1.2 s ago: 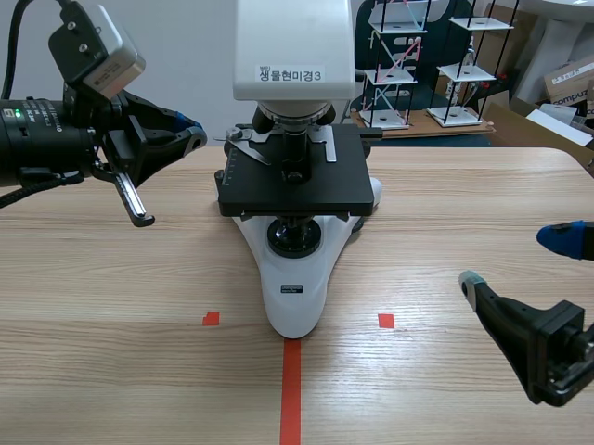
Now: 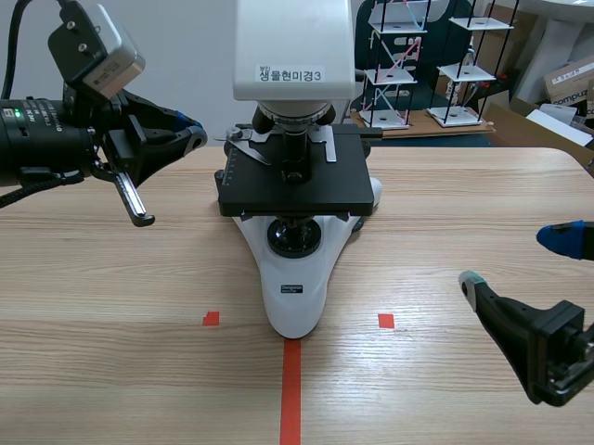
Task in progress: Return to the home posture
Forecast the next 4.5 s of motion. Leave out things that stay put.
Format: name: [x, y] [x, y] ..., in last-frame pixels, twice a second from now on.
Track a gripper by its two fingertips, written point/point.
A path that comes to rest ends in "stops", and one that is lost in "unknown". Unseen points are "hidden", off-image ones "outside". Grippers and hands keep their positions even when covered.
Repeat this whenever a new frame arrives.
robot's left gripper: [200, 129]/[200, 129] [161, 151]/[176, 169] [33, 185]/[89, 222] [40, 213]/[118, 249] [36, 229]/[122, 274] [29, 227]/[116, 271] stops

